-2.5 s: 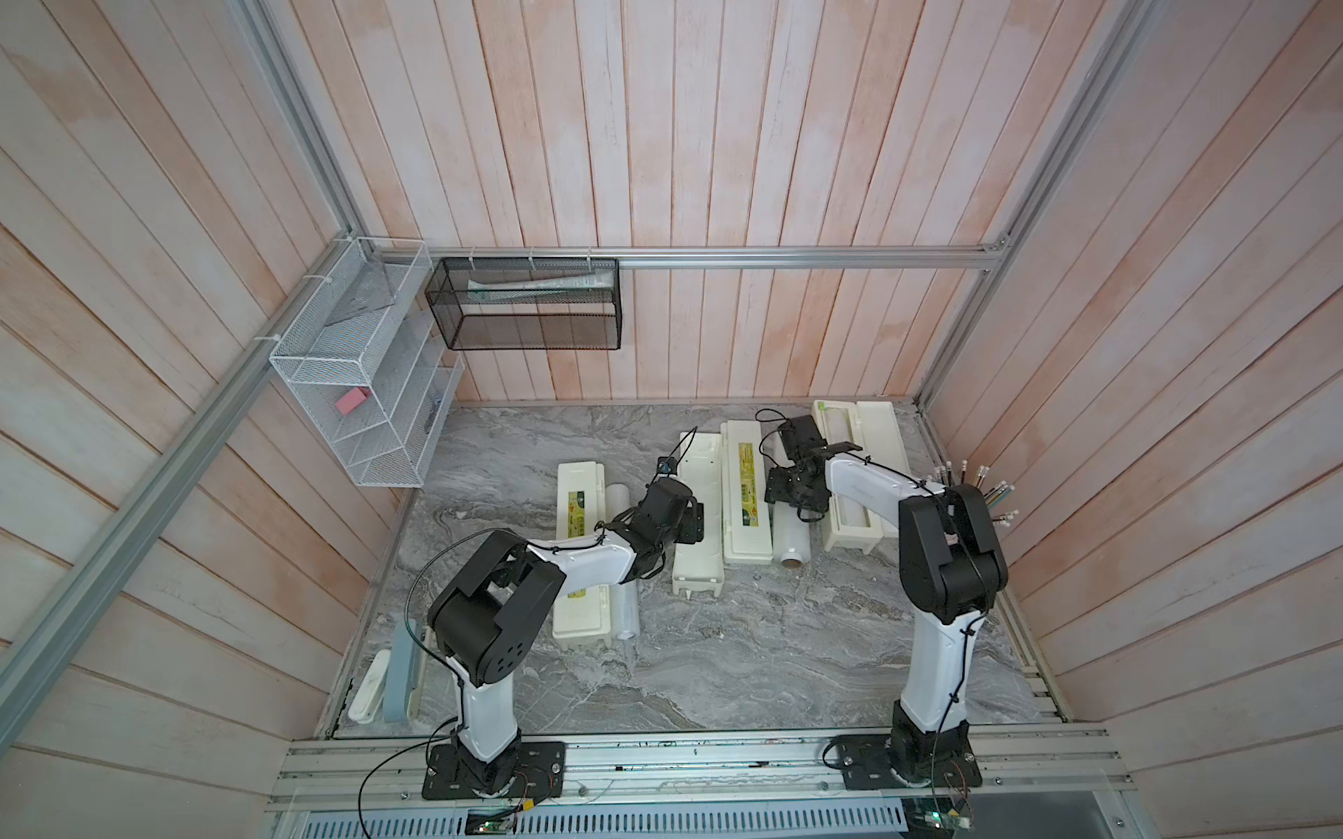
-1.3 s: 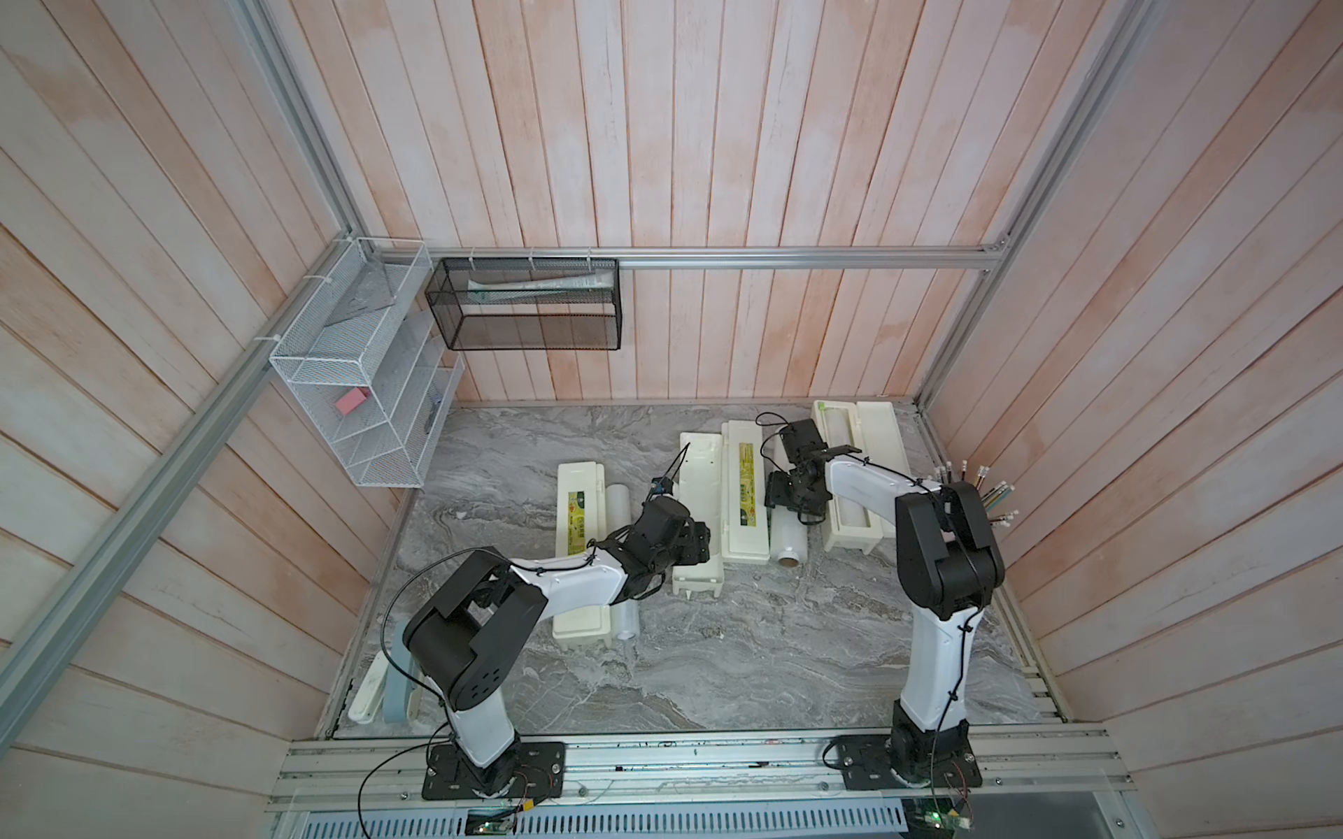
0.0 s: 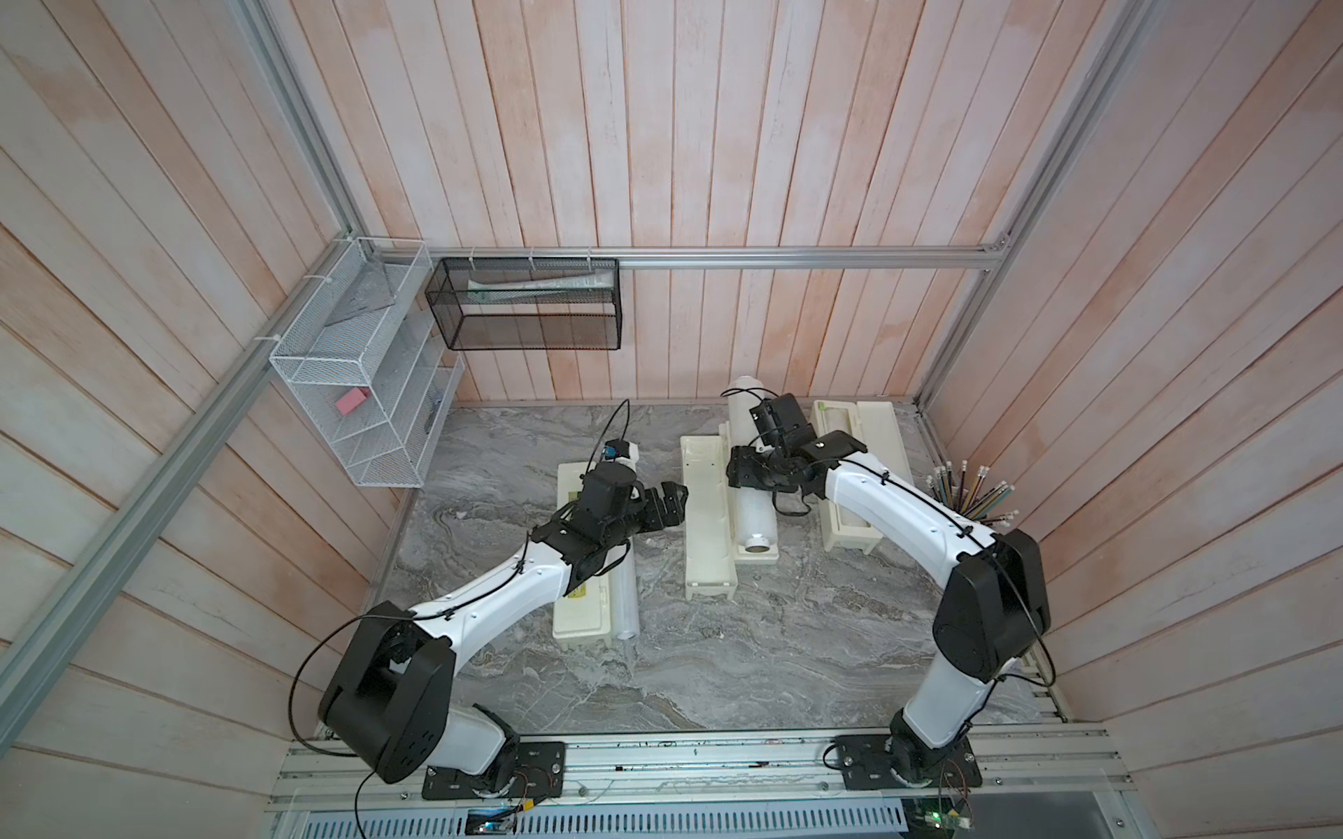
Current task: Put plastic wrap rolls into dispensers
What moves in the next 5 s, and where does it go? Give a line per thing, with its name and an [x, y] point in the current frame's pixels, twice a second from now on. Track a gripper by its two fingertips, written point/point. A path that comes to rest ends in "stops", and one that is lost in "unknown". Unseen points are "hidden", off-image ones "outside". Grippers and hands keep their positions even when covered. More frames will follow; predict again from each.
plastic wrap roll: [751, 464] [714, 485] [706, 497] [707, 508] stops
robot's left gripper: [641, 500]/[686, 492] [619, 515]/[664, 505] [619, 518]/[664, 508] [619, 518]/[664, 509] [620, 518]/[665, 509] [623, 522]/[667, 513] [631, 526]/[672, 517] [643, 528]/[684, 521] stops
robot's right gripper: [729, 470]/[763, 473] [693, 491]/[726, 495] [684, 501]/[717, 503] [687, 511]/[720, 514] [686, 517]/[719, 519] [684, 511]/[720, 514] [688, 466]/[735, 469] [739, 498]/[786, 498] [737, 508]/[781, 508] [748, 503]/[783, 506] [745, 512]/[789, 516]

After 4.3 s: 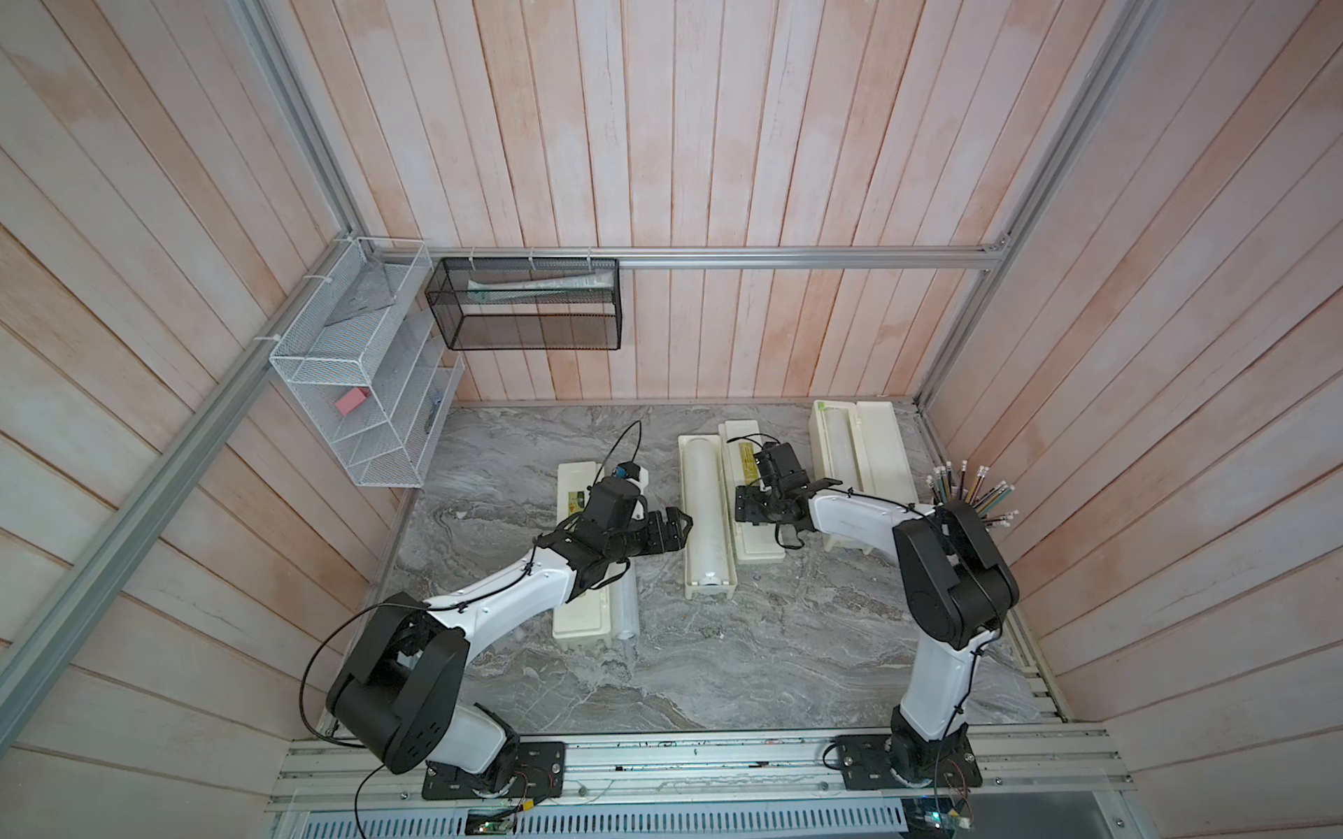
cream dispenser lid with yellow label: [751, 491] [760, 492] [763, 492] [767, 490] [761, 482] [746, 475] [730, 487] [717, 499] stops
robot's left gripper: [649, 528]/[691, 522] [650, 529]/[691, 523] [660, 532]/[701, 528] [682, 540]/[722, 535] [690, 538]/[730, 532] [662, 516]/[703, 509] [661, 559]/[699, 553] [669, 577]/[706, 573] [673, 577]/[709, 571] stops
robot's right gripper: [739, 504]/[777, 505] [749, 508]/[788, 512] [742, 514]/[786, 517] [745, 513]/[784, 515] [746, 487]/[785, 493] [720, 495]/[759, 503] [697, 507]/[736, 515] [693, 519]/[733, 526] [689, 526]/[730, 532] stops

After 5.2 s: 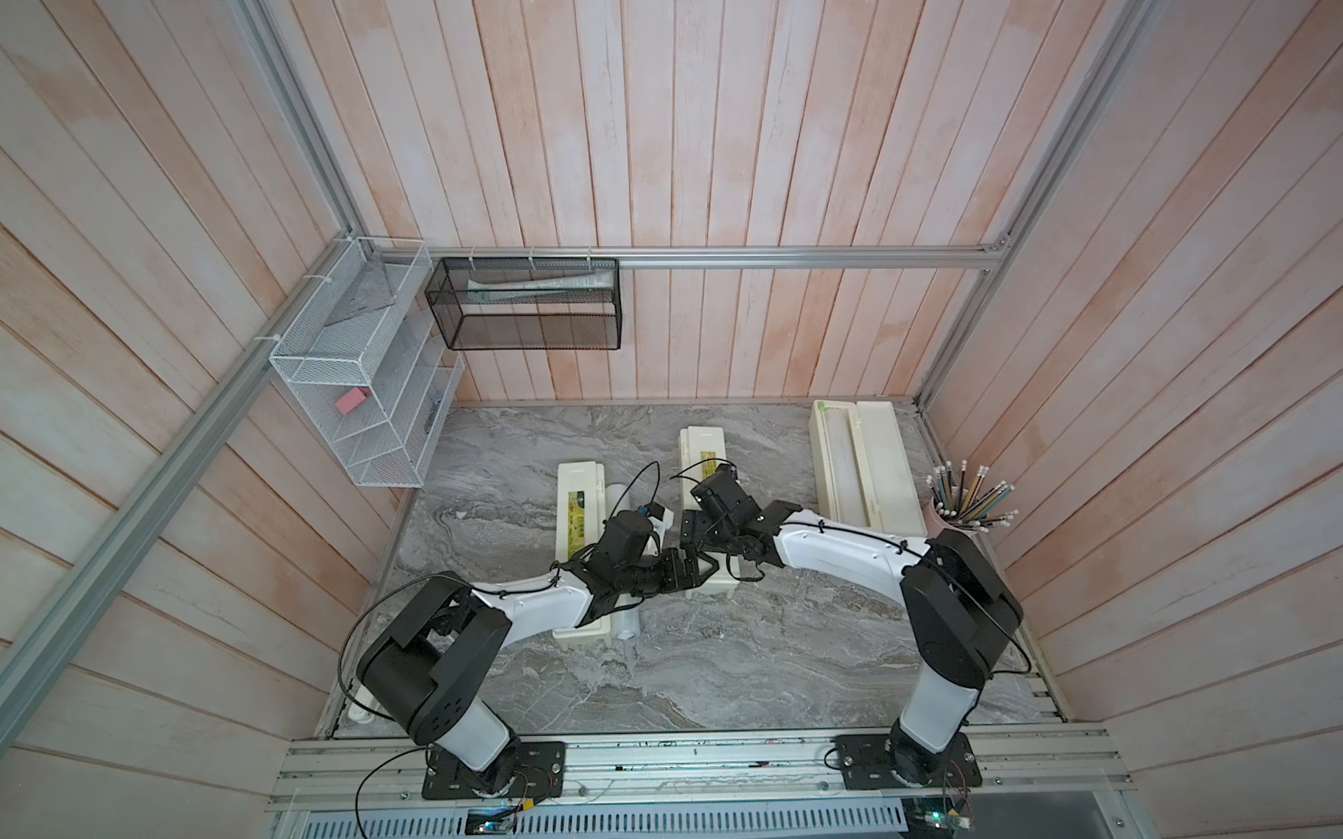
robot's left gripper: [681, 575]/[717, 566] [683, 576]/[715, 568] [685, 576]/[714, 568] [686, 574]/[713, 566] [687, 573]/[713, 566] [689, 571]/[713, 563] [691, 571]/[714, 564] [693, 571]/[716, 562] [690, 559]/[719, 548] [682, 526]/[712, 513] [678, 503]/[707, 489]
robot's right gripper: [683, 530]/[728, 533] [681, 529]/[725, 532] [681, 529]/[724, 533] [681, 528]/[724, 531] [681, 528]/[725, 531] [683, 527]/[726, 529] [684, 528]/[728, 530] [689, 511]/[736, 513] [712, 481]/[753, 484] [722, 474]/[756, 479] [716, 474]/[744, 482]

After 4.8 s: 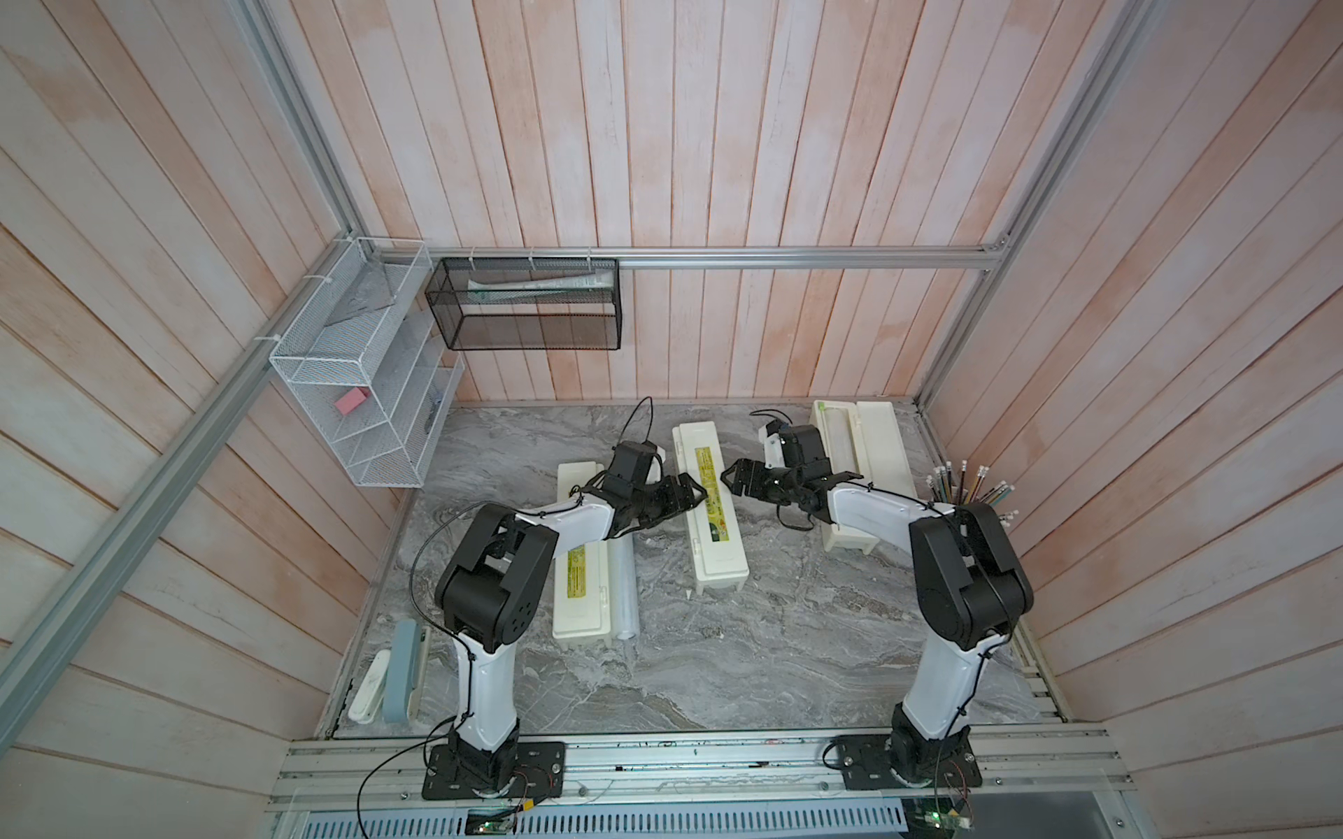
robot's left gripper: [676, 508]/[706, 494] [680, 496]/[707, 483] [677, 482]/[702, 467] [678, 474]/[701, 458] [678, 464]/[698, 448] [677, 461]/[695, 447] [677, 460]/[694, 447] [671, 479]/[696, 461] [663, 478]/[697, 463] [649, 505]/[688, 491] [654, 519]/[692, 505]
robot's right gripper: [722, 476]/[752, 484] [711, 467]/[736, 476] [706, 458]/[727, 467] [700, 450]/[718, 459] [699, 444]/[714, 453] [699, 442]/[713, 451] [699, 444]/[714, 452] [708, 458]/[731, 468] [725, 478]/[752, 489] stops

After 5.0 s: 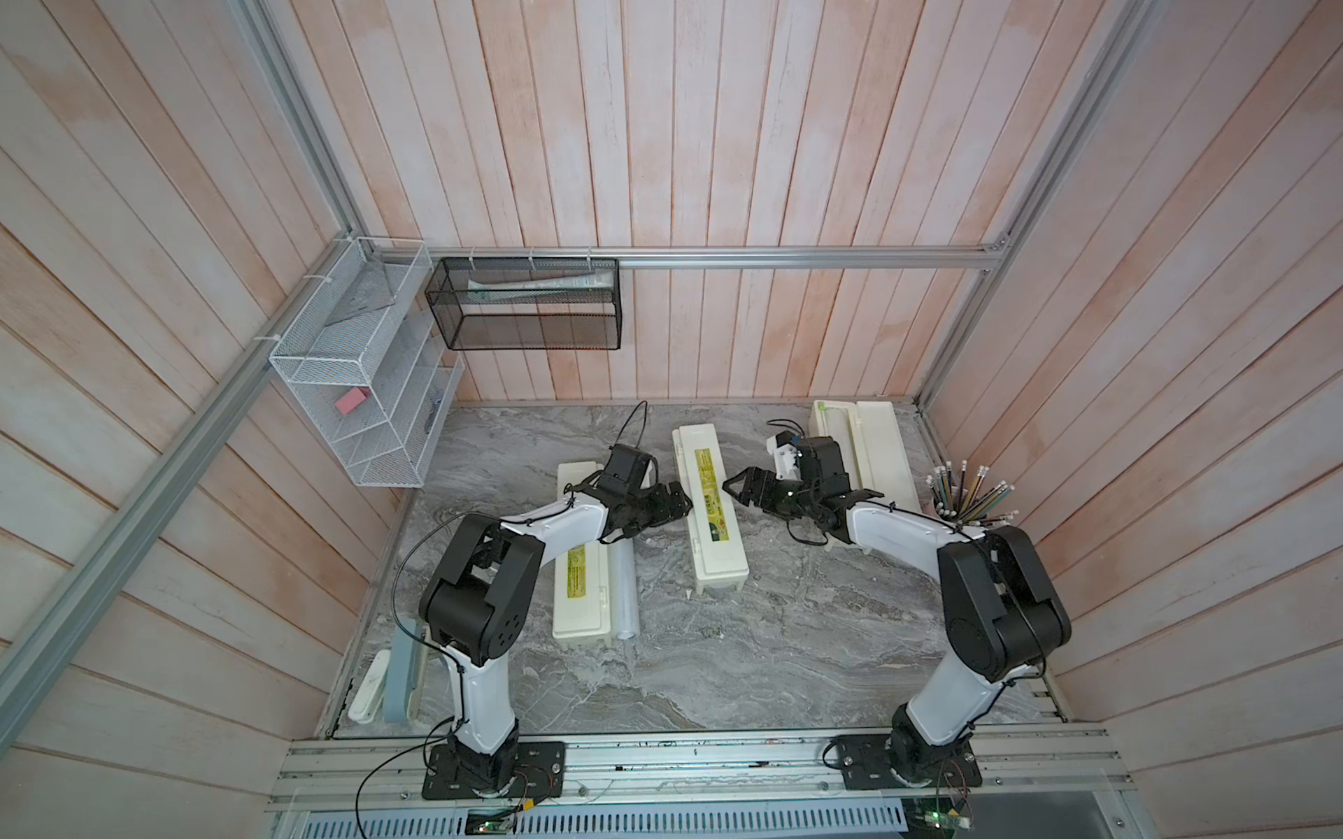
cream dispenser base tray: [709, 510] [724, 507] [737, 505] [743, 504] stops
cream dispenser lid with yellow label: [709, 501] [724, 500] [737, 497] [743, 496] [747, 495] [747, 495] [748, 493] [751, 489] [742, 486] [724, 488] [712, 493]
robot's left gripper: [654, 519]/[692, 505] [674, 523]/[709, 508] [686, 507]/[720, 492] [695, 513]/[729, 502] [696, 519]/[730, 508] [696, 519]/[730, 507] [698, 518]/[731, 506] [700, 519]/[736, 508] [675, 487]/[711, 475] [621, 500]/[662, 487] [569, 519]/[618, 509]

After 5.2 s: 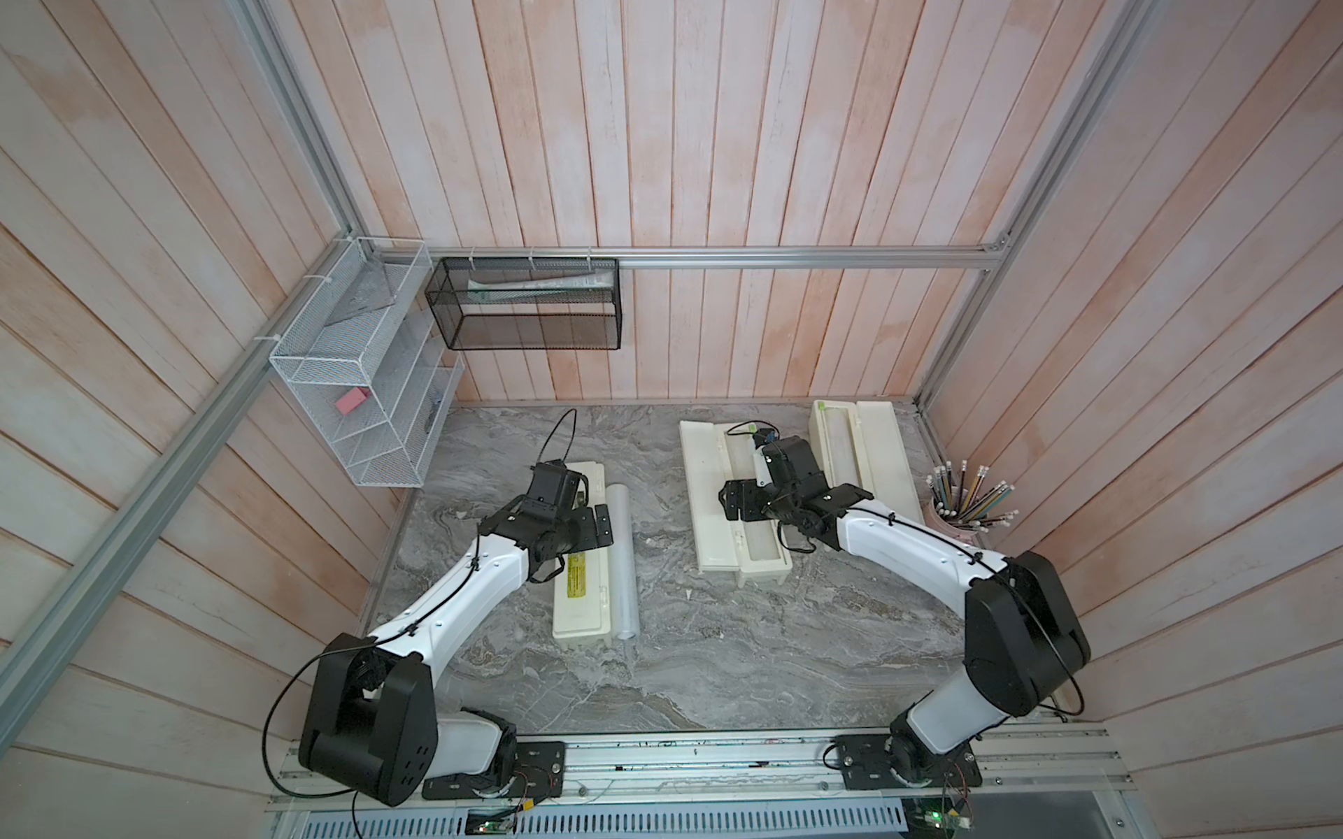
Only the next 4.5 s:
plastic wrap roll: [751, 499] [751, 499] [753, 499] [760, 498] [774, 493] [787, 489] stops
cream dispenser base tray: [751, 501] [751, 501] [753, 501] [760, 500] [774, 496] [787, 493] stops
cream dispenser lid with yellow label: [709, 495] [709, 495] [709, 495] [716, 497] [731, 494] [745, 491] stops
cream dispenser box with yellow label: [581, 550] [583, 550] [590, 548] [604, 542] [626, 540] [648, 540] stops
plastic wrap roll: [621, 560] [623, 560] [628, 560] [645, 558] [675, 558] [708, 558] [740, 560] [755, 560] stops
robot's left gripper: [556, 535]/[606, 525] [550, 551]/[601, 543] [566, 544]/[611, 536] [584, 539]/[624, 529] [614, 531]/[651, 521] [626, 544]/[668, 529] [630, 537]/[672, 523] [594, 530]/[638, 515] [573, 576]/[618, 559] [579, 606]/[620, 587]
robot's right gripper: [721, 495]/[761, 492] [735, 506]/[779, 503] [737, 504]/[779, 504] [743, 499]/[782, 502] [765, 478]/[803, 483] [772, 471]/[814, 476] [751, 468]/[797, 472] [691, 491]/[736, 501] [640, 509]/[686, 518] [627, 545]/[675, 549]

